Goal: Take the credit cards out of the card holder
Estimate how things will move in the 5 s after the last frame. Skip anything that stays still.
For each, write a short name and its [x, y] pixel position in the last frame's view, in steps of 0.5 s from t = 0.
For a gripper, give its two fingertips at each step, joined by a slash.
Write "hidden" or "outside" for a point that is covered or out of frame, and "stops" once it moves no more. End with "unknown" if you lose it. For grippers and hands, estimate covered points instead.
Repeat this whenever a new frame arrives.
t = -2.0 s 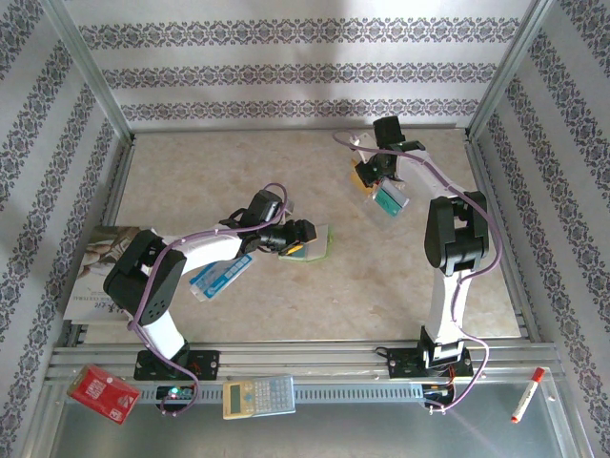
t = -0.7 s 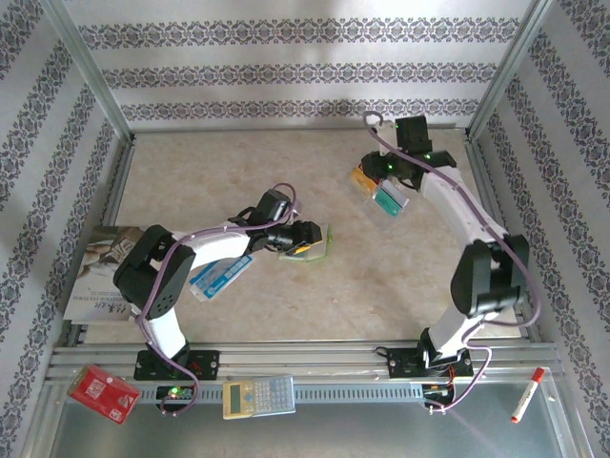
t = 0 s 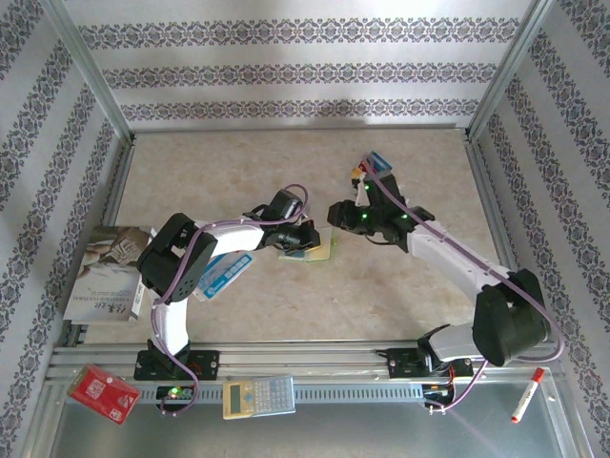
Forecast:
robot's left gripper: [319, 245]/[320, 245] [317, 249]/[317, 249] [307, 243]/[313, 241] [283, 255]/[298, 252] [282, 254]/[296, 251] [281, 249]/[293, 246] [284, 251]/[296, 249] [282, 250]/[296, 248] [283, 250]/[296, 248] [294, 253]/[306, 251] [289, 248]/[301, 246]
robot's right gripper: [329, 216]/[338, 219] [320, 238]/[321, 239] [322, 244]/[324, 245] [320, 241]/[322, 241] stops

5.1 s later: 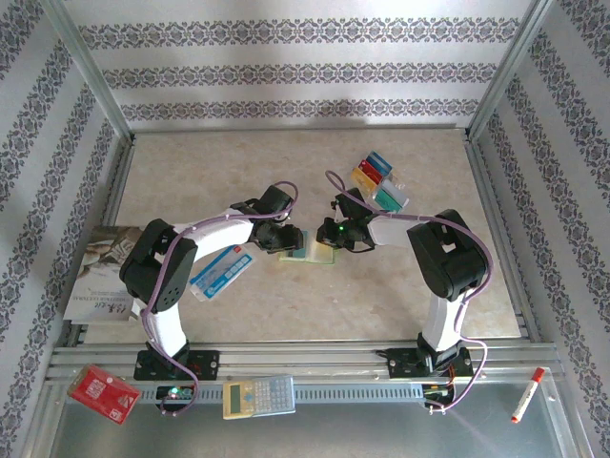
teal credit card: [298, 244] [298, 244] [301, 245] [304, 245] [306, 245] [307, 245] stops
robot's left gripper: [286, 249]/[299, 247] [285, 252]/[299, 250] [290, 253]/[305, 251] [293, 255]/[306, 252] [294, 254]/[303, 252] [294, 254]/[300, 252] [294, 250]/[301, 248] [295, 253]/[302, 250] [296, 254]/[302, 251] stops

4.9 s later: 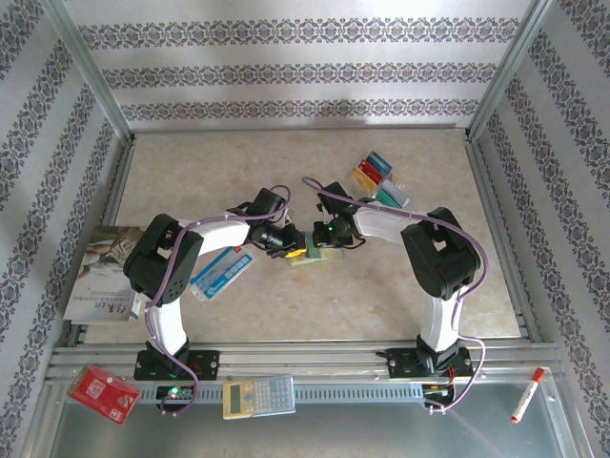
robot's left gripper: [301, 252]/[306, 250] [299, 249]/[304, 247] [298, 248]/[302, 247] [298, 241]/[302, 239] [299, 242]/[303, 241] [298, 245]/[302, 243] [304, 244]/[308, 242] [306, 242]/[306, 242] [305, 243]/[313, 240] [319, 242]/[329, 236] [308, 238]/[313, 235]
robot's right gripper: [318, 245]/[323, 245] [318, 245]/[323, 245] [318, 245]/[323, 245] [318, 245]/[323, 245] [318, 245]/[323, 245] [318, 245]/[323, 245] [318, 245]/[323, 245] [320, 244]/[326, 245] [326, 231]/[332, 232] [341, 224]/[347, 226] [328, 238]/[331, 238]

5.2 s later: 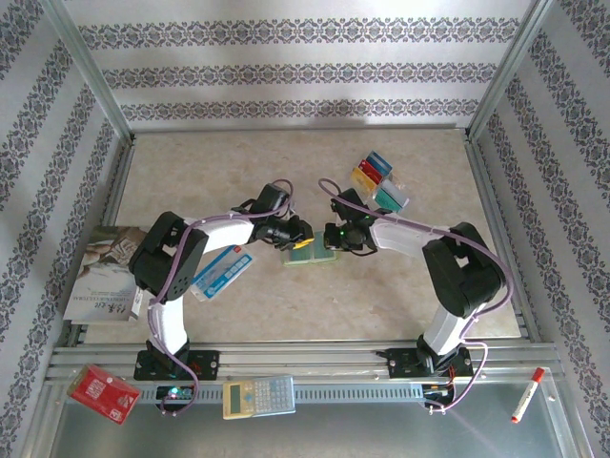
teal credit card: [323, 245] [322, 246] [321, 246] [320, 246] [318, 245] [317, 245] [315, 245] stops

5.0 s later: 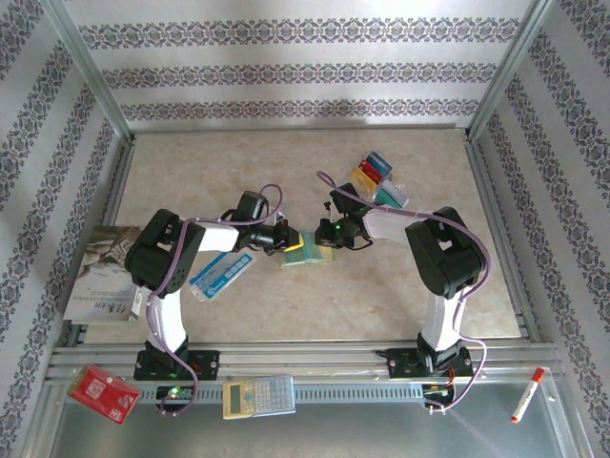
teal credit card: [310, 245] [297, 245] [287, 239] [297, 216] [302, 208] [304, 208] [346, 196] [391, 182] [387, 197] stops
robot's left gripper: [302, 244]/[302, 244] [289, 245]/[290, 245] [279, 238]/[279, 237] [288, 216]/[289, 216] [291, 208]/[291, 207] [281, 215]/[287, 209] [242, 219]/[267, 213] [231, 216]/[262, 211] [234, 217]/[264, 212] stops
robot's right gripper: [318, 243]/[321, 244] [318, 243]/[321, 244] [312, 229]/[321, 233] [304, 212]/[312, 219] [303, 205]/[305, 210] [308, 209]/[308, 209] [348, 199]/[348, 199] [395, 184]/[396, 184] [390, 194]/[390, 194] stops

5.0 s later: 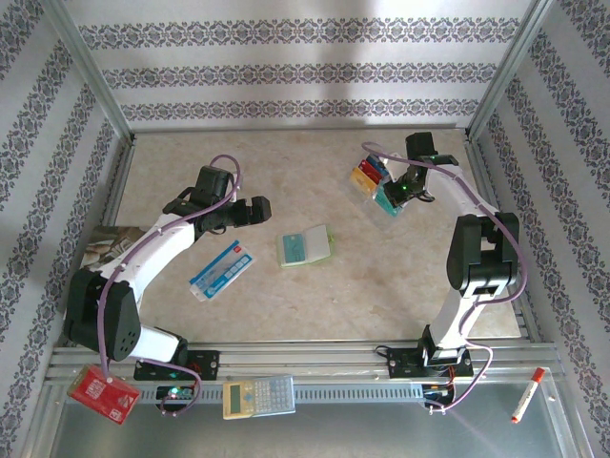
robot's left gripper: [237, 217]/[267, 212] [238, 217]/[267, 212] [238, 225]/[267, 218] [235, 239]/[264, 229] [230, 240]/[258, 229] [238, 239]/[263, 228] [265, 247]/[277, 239] [284, 243]/[290, 238] [285, 245]/[291, 241] stops
robot's right gripper: [390, 196]/[391, 196] [389, 195]/[393, 193] [357, 195]/[368, 192] [303, 237]/[320, 233] [298, 249]/[317, 242] [300, 251]/[317, 245] [302, 250]/[314, 246] [303, 249]/[312, 246] [303, 249]/[312, 246] [308, 239]/[319, 237] [301, 251]/[306, 251]

